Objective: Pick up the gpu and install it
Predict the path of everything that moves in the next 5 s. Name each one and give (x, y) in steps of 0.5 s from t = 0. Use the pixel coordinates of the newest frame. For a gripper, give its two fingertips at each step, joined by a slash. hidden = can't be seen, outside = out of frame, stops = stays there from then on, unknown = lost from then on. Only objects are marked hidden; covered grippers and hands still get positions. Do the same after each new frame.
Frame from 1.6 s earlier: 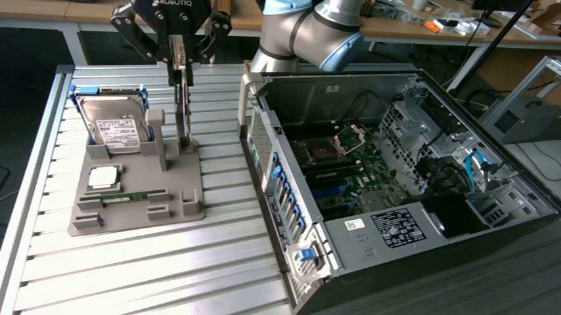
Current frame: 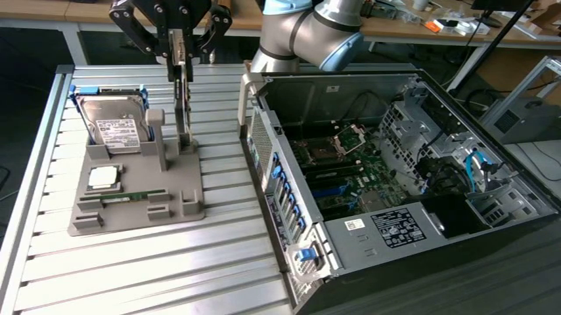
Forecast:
graphics card: (181, 85) (181, 84) (181, 82) (180, 81) (180, 79) (180, 77) (180, 76) (180, 75) (179, 72) (179, 70) (179, 68)
gripper: (187, 76)/(174, 76) (187, 75)/(174, 75) (187, 74)/(174, 74) (187, 73)/(174, 73) (187, 72)/(174, 72) (187, 70)/(174, 70) (187, 69)/(174, 68) (187, 67)/(173, 67) (187, 65)/(173, 65) (187, 63)/(173, 63) (186, 61)/(173, 60)

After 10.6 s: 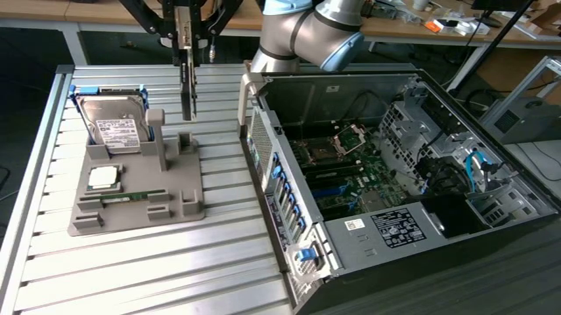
graphics card: (187, 68) (188, 69) (189, 69) (191, 69) (192, 70) (194, 70) (195, 70) (197, 70) stops
gripper: (194, 61)/(180, 61) (195, 61)/(181, 61) (196, 62)/(182, 61) (198, 62)/(184, 62) (199, 62)/(185, 62) (200, 62)/(187, 62) (202, 62)/(188, 62) (203, 63)/(190, 62) (205, 63)/(191, 62) stops

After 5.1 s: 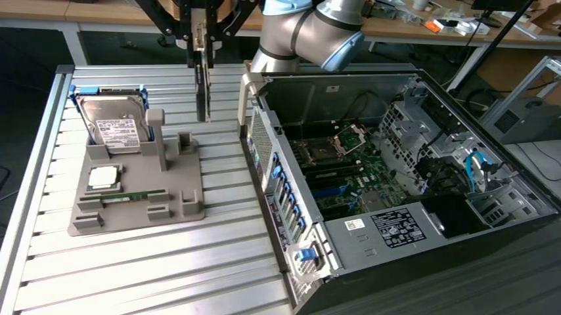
graphics card: (202, 70) (204, 70) (205, 71) (207, 71) (208, 71) (210, 71) (212, 72) (214, 72) (216, 72) (221, 73) (229, 74)
gripper: (208, 63)/(194, 63) (209, 63)/(196, 63) (211, 63)/(197, 63) (212, 63)/(198, 63) (213, 64)/(200, 63) (214, 64)/(201, 63) (216, 64)/(203, 64) (218, 64)/(205, 64) (220, 65)/(207, 64) (224, 65)/(211, 65) (232, 69)/(219, 69)

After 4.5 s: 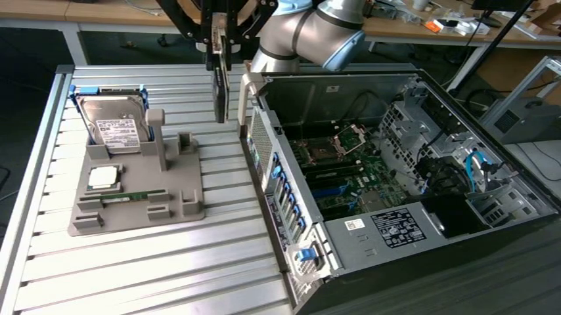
graphics card: (221, 73) (229, 74) (235, 74) (237, 74) (239, 74) (242, 74) (244, 75) (246, 75) (249, 75) (251, 76) (253, 76)
gripper: (224, 65)/(211, 65) (232, 69)/(219, 69) (239, 70)/(226, 70) (241, 70)/(228, 70) (243, 71)/(231, 70) (245, 71)/(233, 71) (247, 71)/(235, 71) (249, 71)/(237, 71) (252, 72)/(239, 72) (254, 72)/(242, 72) (257, 72)/(245, 72)

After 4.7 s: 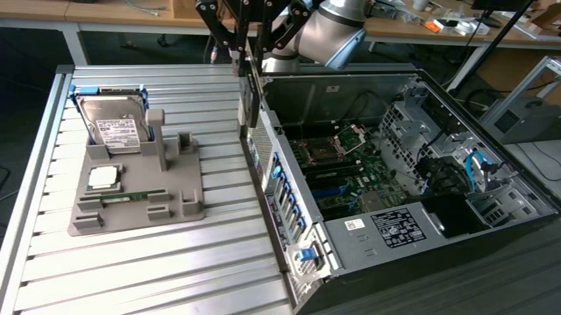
graphics card: (252, 76) (254, 76) (257, 77) (260, 77) (263, 77) (266, 77) (269, 78) (271, 78) (274, 79) stops
gripper: (255, 72)/(243, 72) (258, 72)/(246, 72) (261, 73)/(248, 72) (263, 73)/(251, 73) (266, 73)/(254, 73) (268, 73)/(256, 73) (270, 74)/(258, 73) (273, 74)/(261, 74) (275, 74)/(264, 74) stops

